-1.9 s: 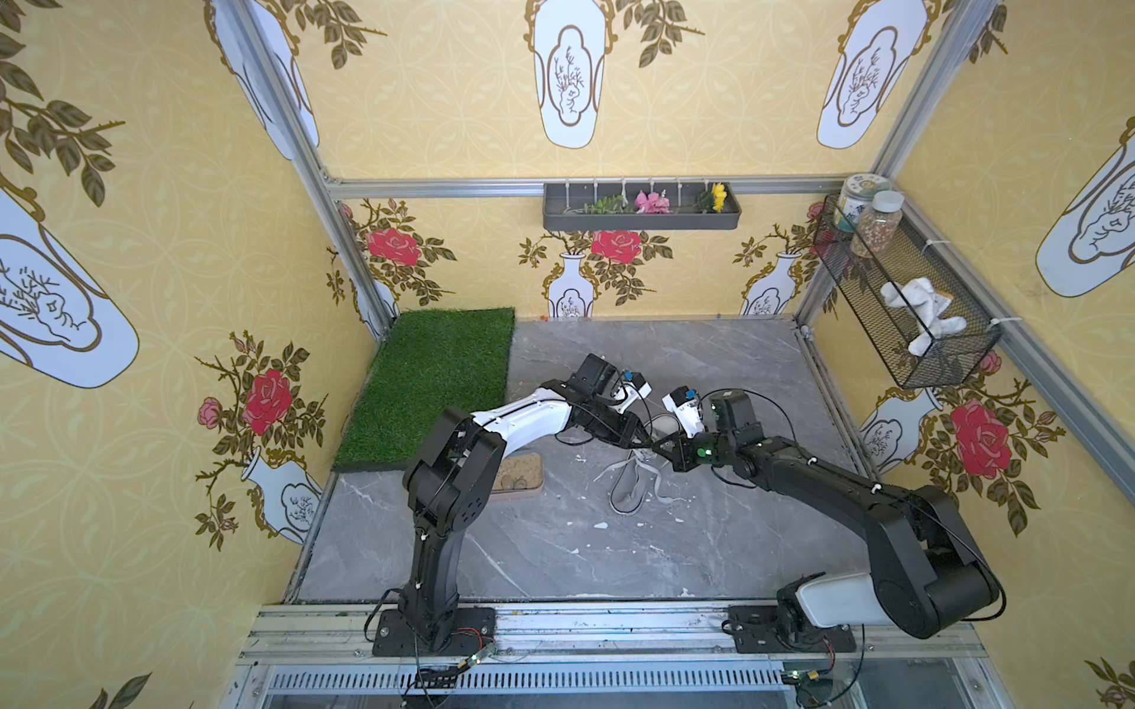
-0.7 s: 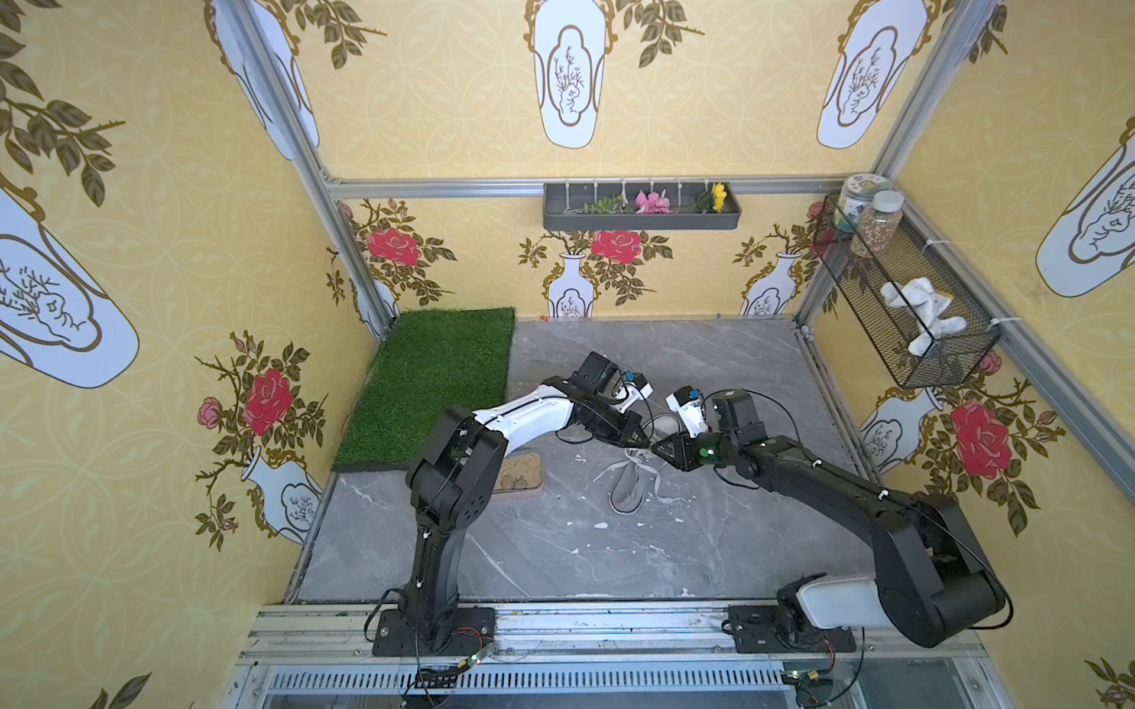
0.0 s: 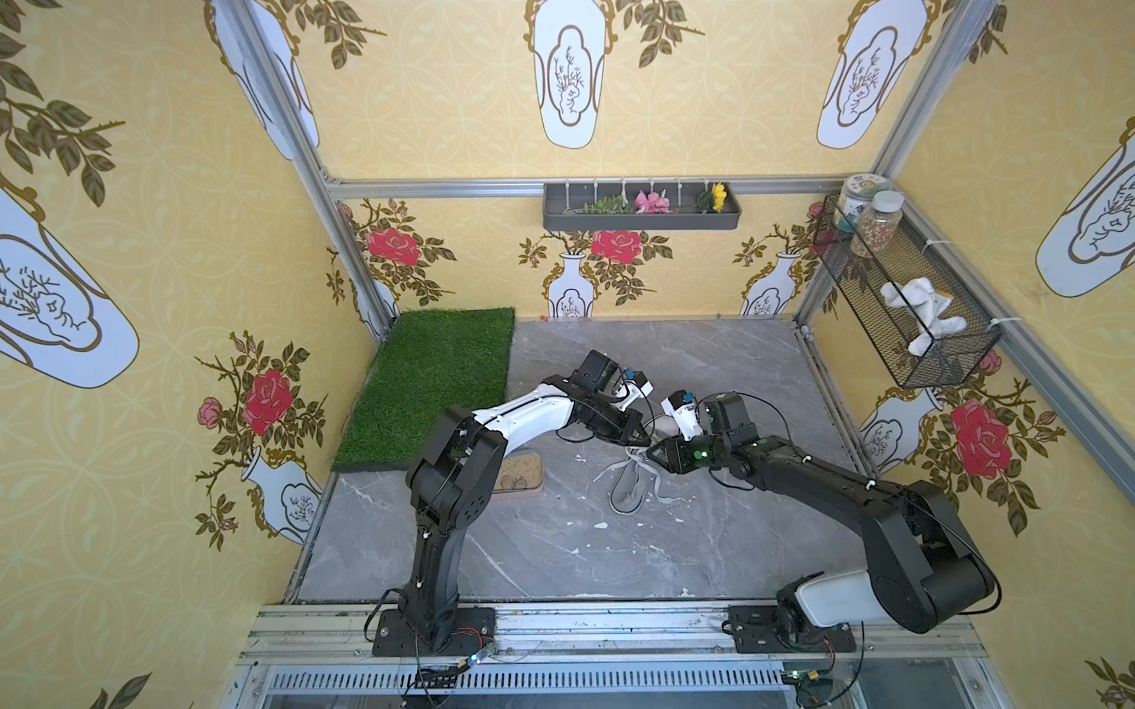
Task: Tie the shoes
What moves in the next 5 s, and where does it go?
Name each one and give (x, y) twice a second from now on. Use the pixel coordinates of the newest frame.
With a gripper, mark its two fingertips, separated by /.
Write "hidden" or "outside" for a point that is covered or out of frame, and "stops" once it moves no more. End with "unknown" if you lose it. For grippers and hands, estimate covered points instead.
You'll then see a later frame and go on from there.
robot's right gripper: (647, 454)/(659, 450) (645, 452)/(650, 449) (647, 451)/(647, 451) (647, 452)/(647, 452) (647, 452)/(648, 452) (648, 451)/(648, 451) (648, 451)/(648, 451) (652, 449)/(655, 448) (653, 449)/(662, 446) (660, 478)/(673, 475) (644, 467)/(656, 463)

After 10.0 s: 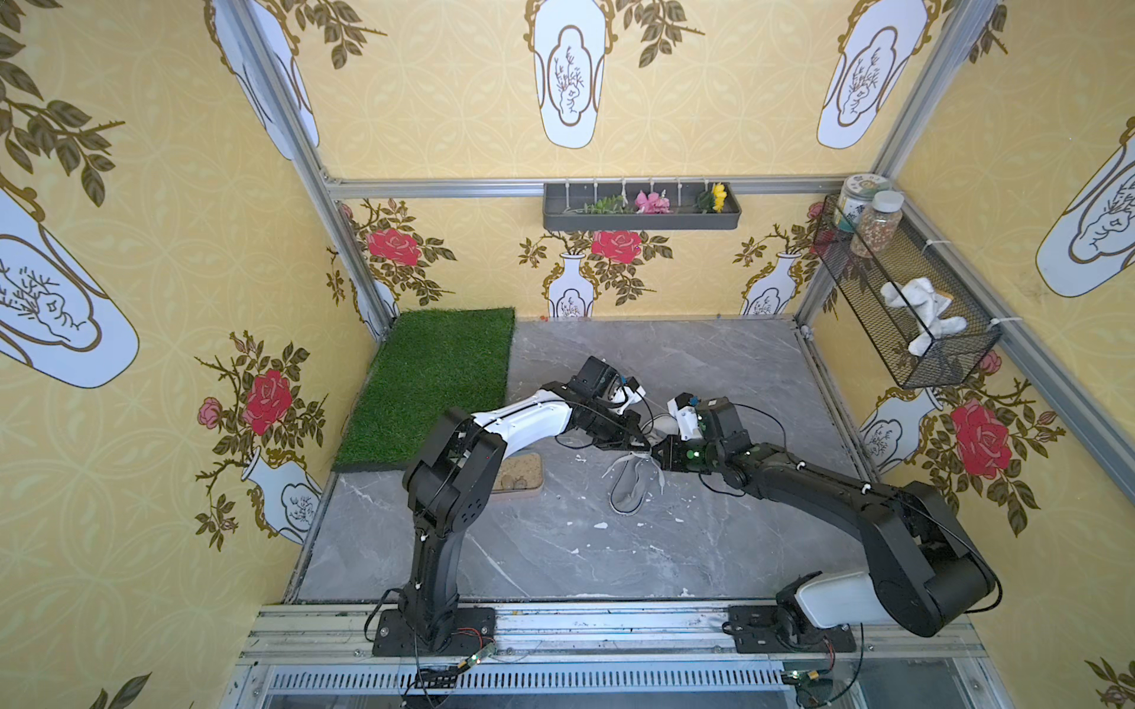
robot's right gripper: (650, 452)/(651, 452) (652, 454)/(658, 455) (655, 463)/(665, 463) (656, 471)/(665, 472) (660, 471)/(660, 471) (652, 461)/(652, 461) (654, 463)/(654, 463) (655, 469)/(655, 469) (654, 469)/(663, 470) (656, 467)/(656, 467) (650, 476)/(650, 476)

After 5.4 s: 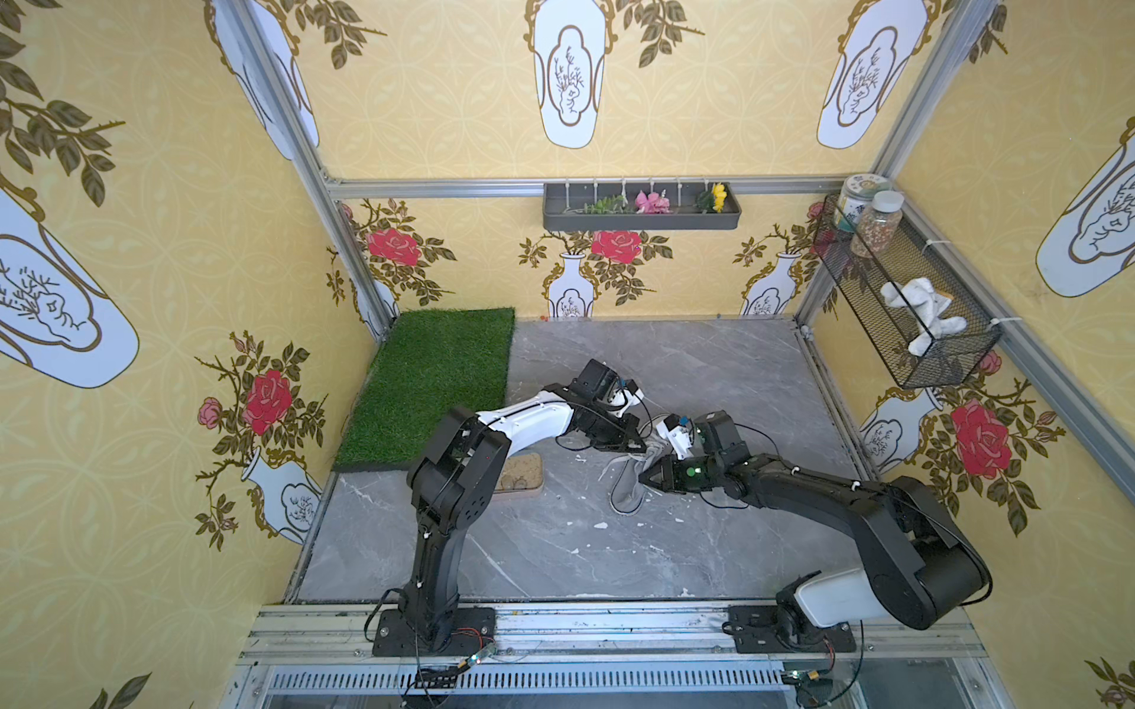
robot's right gripper: (640, 479)/(643, 479) (657, 464)/(666, 465) (661, 471)/(668, 472) (653, 469)/(657, 470) (648, 463)/(648, 463) (648, 454)/(648, 454) (652, 459)/(656, 459) (660, 452)/(670, 454) (657, 437)/(665, 439) (655, 444)/(659, 444) (657, 457)/(659, 457)

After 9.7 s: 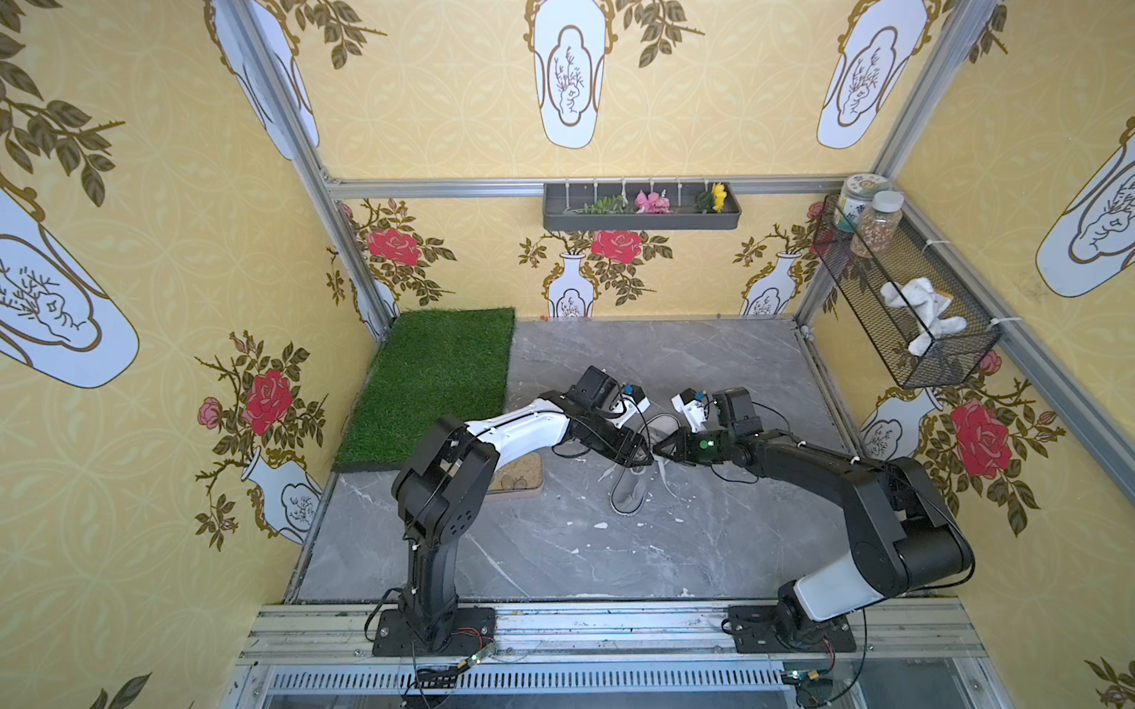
robot's left gripper: (630, 449)/(650, 462) (633, 461)/(642, 466) (635, 469)/(636, 469) (629, 468)/(630, 468) (622, 467)/(622, 467) (618, 465)/(619, 465) stops
robot's right gripper: (654, 450)/(654, 450) (654, 449)/(654, 449) (658, 451)/(658, 451) (668, 451)/(668, 451) (668, 452)/(669, 452) (670, 449)/(670, 449) (673, 447)/(673, 447) (679, 450)/(679, 450) stops

